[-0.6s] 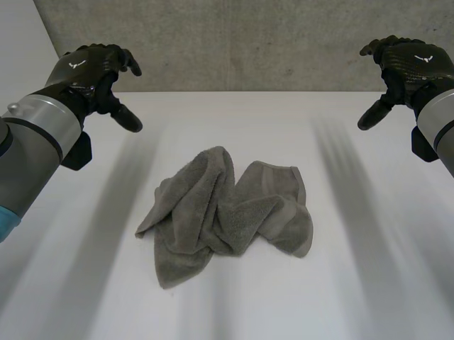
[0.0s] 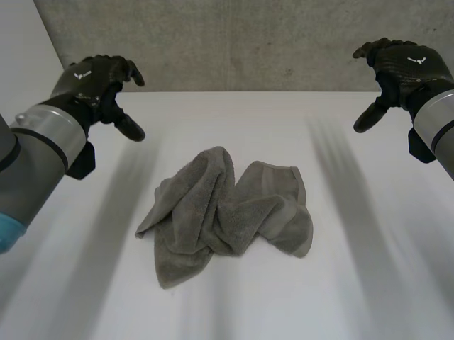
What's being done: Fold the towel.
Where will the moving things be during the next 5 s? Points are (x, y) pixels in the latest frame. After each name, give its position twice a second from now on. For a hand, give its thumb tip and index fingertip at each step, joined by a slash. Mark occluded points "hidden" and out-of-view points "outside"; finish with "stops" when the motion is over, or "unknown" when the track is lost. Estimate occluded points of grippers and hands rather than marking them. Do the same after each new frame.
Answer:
grey towel: (223, 211) (224, 210) (226, 189) (233, 86) (231, 189) (231, 189) (236, 184) (241, 178) (242, 178) stops
left hand: (140, 137)/(142, 84) (157, 172)/(160, 142) (169, 182)/(172, 168) (157, 91)/(165, 65) (159, 220)/(169, 203) (131, 212)/(139, 193) (129, 177)/(136, 160) (128, 142)/(133, 127) (125, 165)/(132, 150) (122, 187)/(130, 173) (119, 210)/(128, 196)
right hand: (358, 129)/(355, 55) (321, 177)/(313, 133) (296, 195)/(285, 173) (319, 89)/(309, 65) (334, 210)/(320, 195) (338, 208)/(327, 194) (340, 174)/(330, 161) (342, 139)/(333, 127) (350, 168)/(336, 148) (358, 196)/(339, 168) (367, 225)/(342, 188)

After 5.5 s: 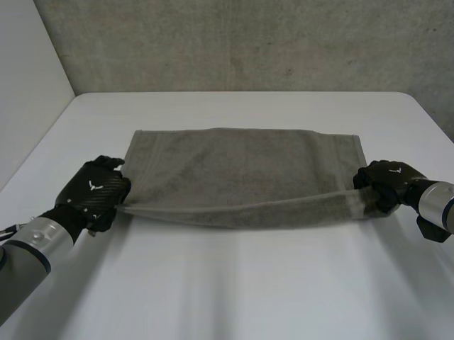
grey towel: (245, 178) (249, 173) (252, 187) (250, 181) (249, 181) (247, 180) (245, 179) (297, 190) (276, 192) (252, 196) (251, 196)
left hand: (117, 210)/(126, 195) (100, 189)/(109, 175) (115, 175)/(125, 161) (133, 159)/(142, 141) (133, 176)/(144, 143) (133, 194)/(146, 145) (131, 191)/(141, 138) (126, 190)/(136, 137) (125, 189)/(135, 136) (144, 194)/(156, 139) (227, 220)/(248, 157)
right hand: (377, 206)/(359, 187) (405, 171)/(394, 152) (397, 167)/(384, 150) (367, 154)/(353, 136) (373, 183)/(356, 151) (380, 212)/(359, 166) (379, 191)/(370, 178) (450, 197)/(440, 183) (309, 139)/(294, 119) (221, 201)/(202, 173) (319, 237)/(289, 178)

